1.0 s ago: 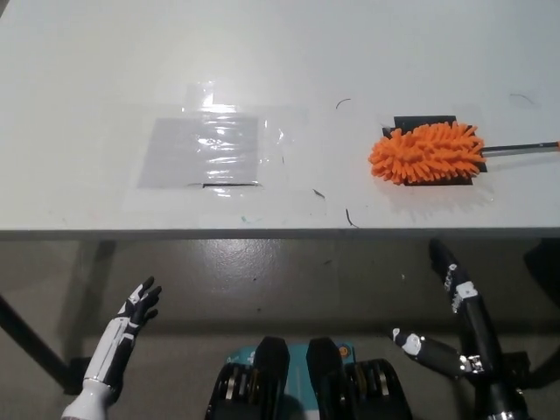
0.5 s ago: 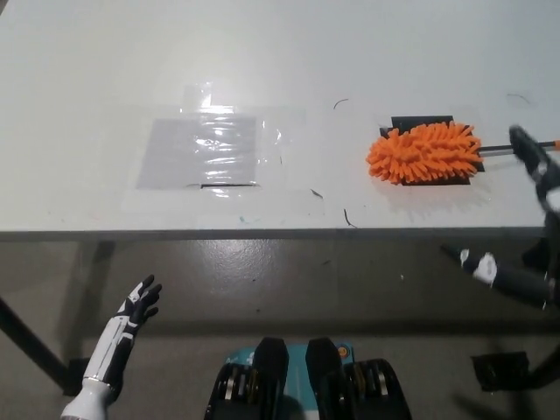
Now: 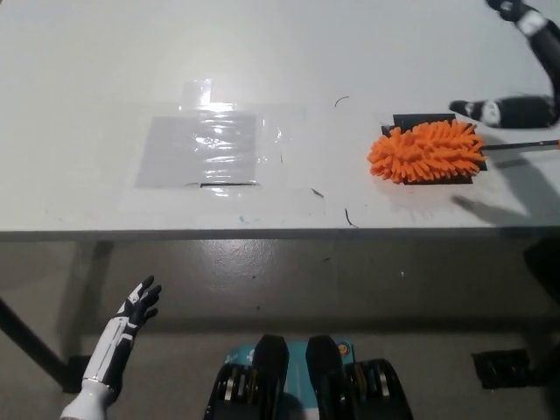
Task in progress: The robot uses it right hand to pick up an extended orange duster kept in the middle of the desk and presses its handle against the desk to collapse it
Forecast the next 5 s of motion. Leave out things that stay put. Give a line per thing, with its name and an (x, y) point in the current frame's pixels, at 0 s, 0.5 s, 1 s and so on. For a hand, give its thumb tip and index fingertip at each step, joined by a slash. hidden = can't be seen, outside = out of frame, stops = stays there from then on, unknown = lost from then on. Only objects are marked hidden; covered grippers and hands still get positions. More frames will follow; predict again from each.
orange duster with telescopic handle: (443, 153) (443, 153) (443, 153) (443, 153) (443, 154) (442, 157) (440, 152) (447, 139) (469, 71) (487, 2) hidden
left robot hand: (157, 311)/(152, 277) (159, 312)/(155, 279) (159, 311)/(155, 277) (156, 307)/(151, 274) (151, 299)/(145, 266) (149, 290)/(143, 257) (149, 290)/(143, 257) (148, 281)/(143, 247) (149, 282)/(143, 249) (148, 290)/(142, 257) (146, 298)/(140, 265)
right robot hand: (452, 106)/(490, 1) (416, 130)/(413, 58) (404, 157)/(400, 99) (419, 167)/(399, 118) (421, 176)/(397, 125) (430, 189)/(411, 131) (426, 170)/(421, 131) (433, 155)/(435, 121) (443, 132)/(448, 99) outside outside

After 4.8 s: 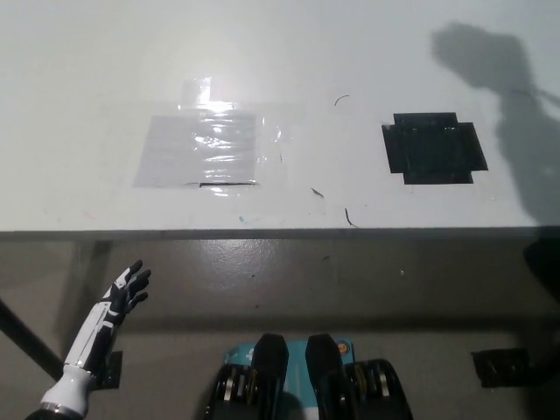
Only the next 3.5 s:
orange duster with telescopic handle: hidden hidden (433, 69) (433, 75) (427, 53) (428, 69) (449, 80) (453, 74)
left robot hand: (146, 295)/(141, 262) (145, 303)/(140, 270) (144, 310)/(139, 277) (144, 312)/(139, 278) (144, 312)/(140, 278) (143, 309)/(138, 276) (141, 309)/(136, 276) (138, 311)/(133, 278)
right robot hand: outside outside outside outside (404, 0)/(433, 0) (403, 49)/(427, 22) (423, 70)/(449, 34) (426, 64)/(456, 32)

